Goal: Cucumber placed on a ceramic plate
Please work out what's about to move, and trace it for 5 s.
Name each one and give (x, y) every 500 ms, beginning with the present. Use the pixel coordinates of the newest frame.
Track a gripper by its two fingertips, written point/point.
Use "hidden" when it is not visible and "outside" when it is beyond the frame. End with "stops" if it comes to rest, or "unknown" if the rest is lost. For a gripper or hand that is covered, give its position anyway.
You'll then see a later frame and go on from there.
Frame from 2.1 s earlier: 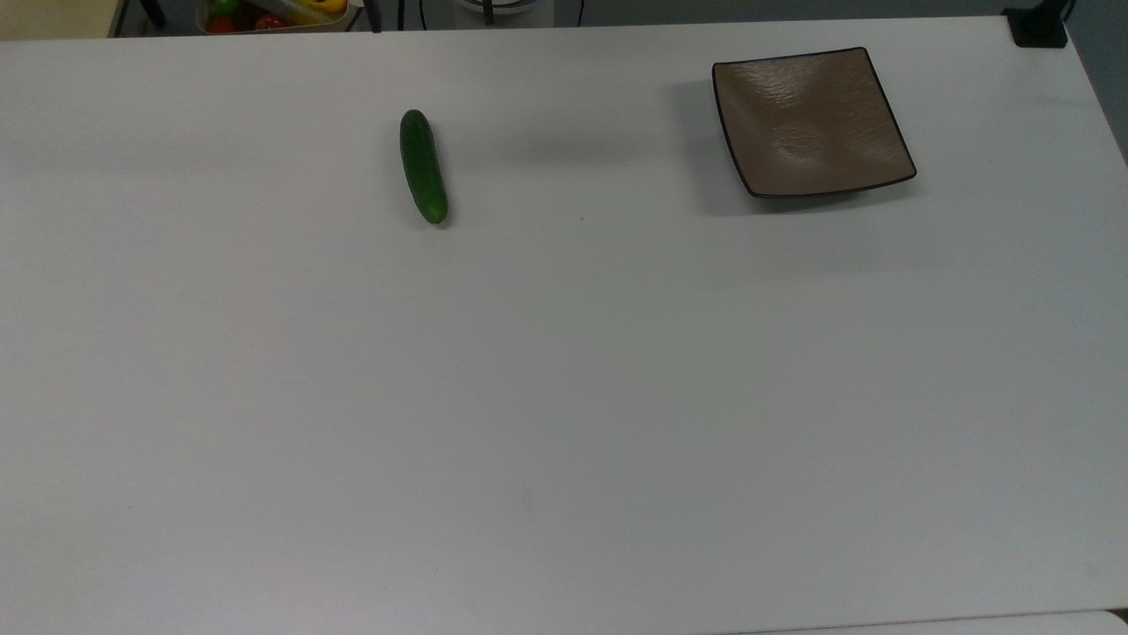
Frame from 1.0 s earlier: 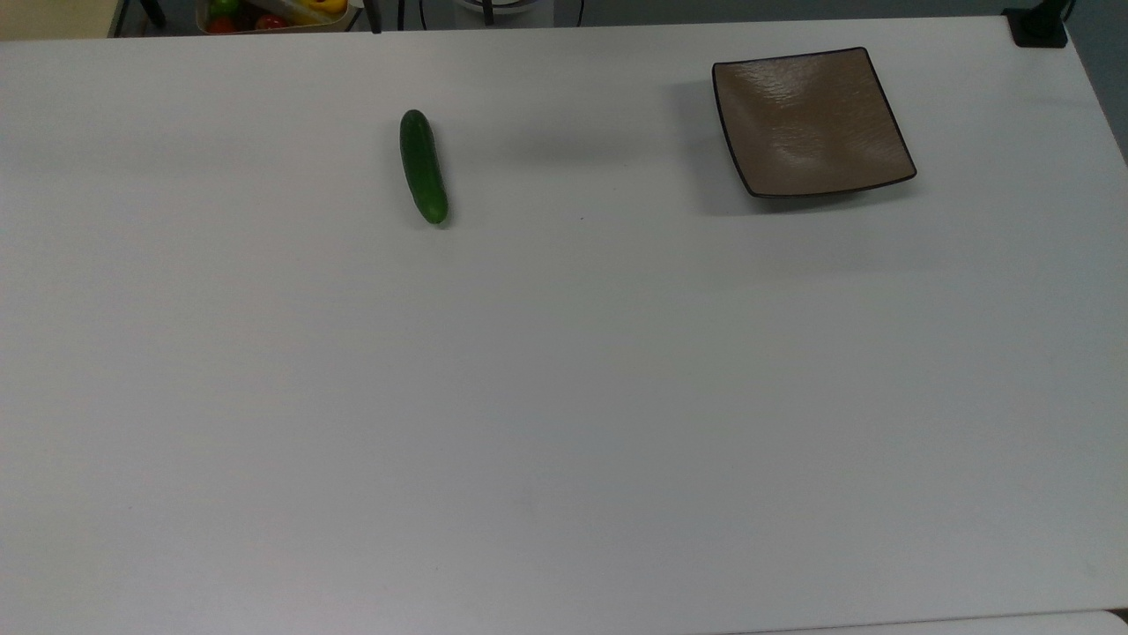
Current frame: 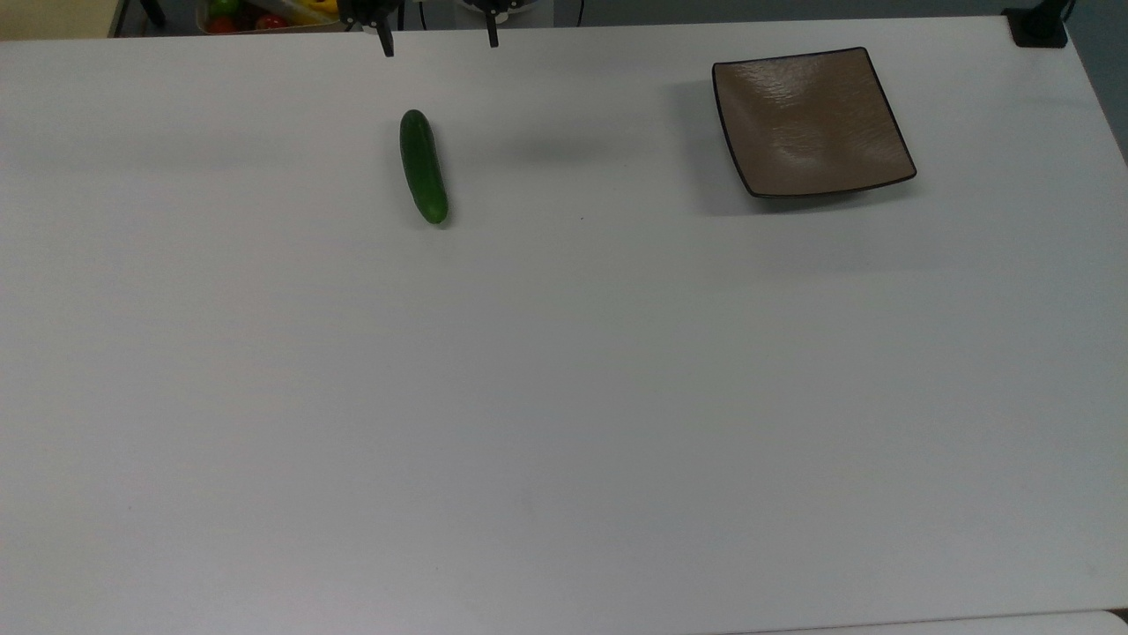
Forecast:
green cucumber: (423, 166) (423, 166) (423, 166) (423, 166) (423, 166) (423, 166) (423, 166) (420, 165) (408, 157) (398, 113) (445, 62)
gripper: (388, 33)/(482, 26) (371, 39)/(459, 26) (378, 65)/(458, 49) (391, 117)/(466, 102) (395, 150)/(466, 137) (391, 162)/(460, 150) (386, 169)/(454, 159) (399, 173)/(431, 168) (391, 167)/(424, 164) (370, 110)/(408, 108) (417, 45)/(457, 39)

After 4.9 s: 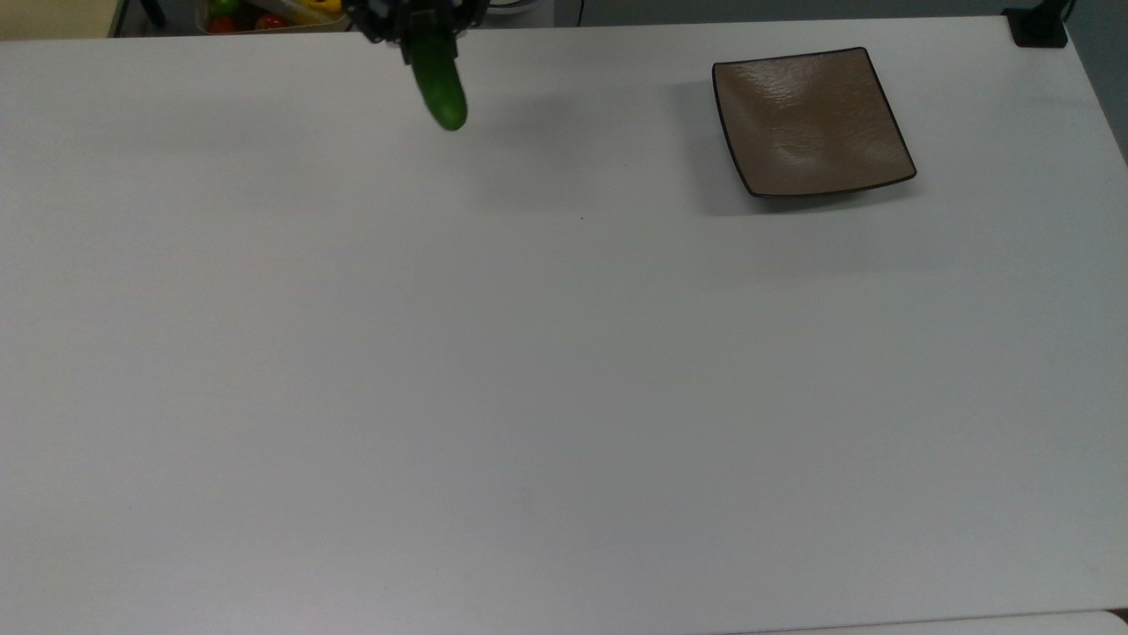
green cucumber: (434, 63) (543, 46) (685, 22) (795, 37) (816, 79) (820, 111) (814, 124) stops
gripper: (408, 50)/(449, 45) (509, 34)/(550, 28) (650, 14)/(689, 8) (777, 36)/(815, 31) (804, 84)/(839, 80) (804, 118)/(837, 115) (793, 124)/(840, 120) (788, 119)/(858, 112) (749, 64)/(832, 68) outside/(737, 15) outside

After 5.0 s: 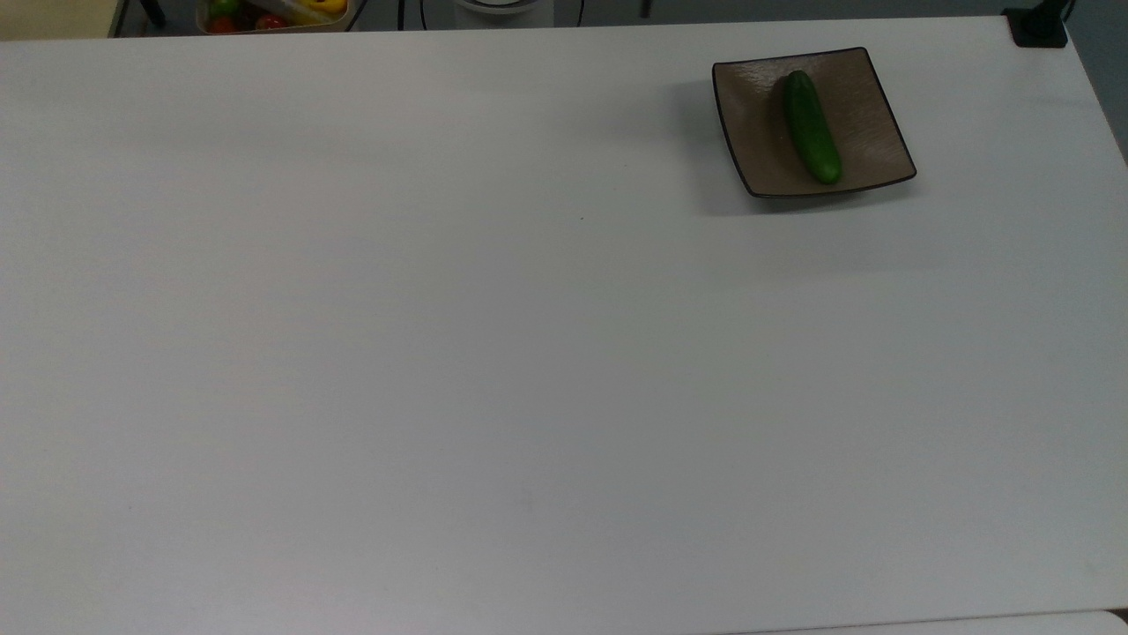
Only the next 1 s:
gripper: outside outside (422, 4)/outside

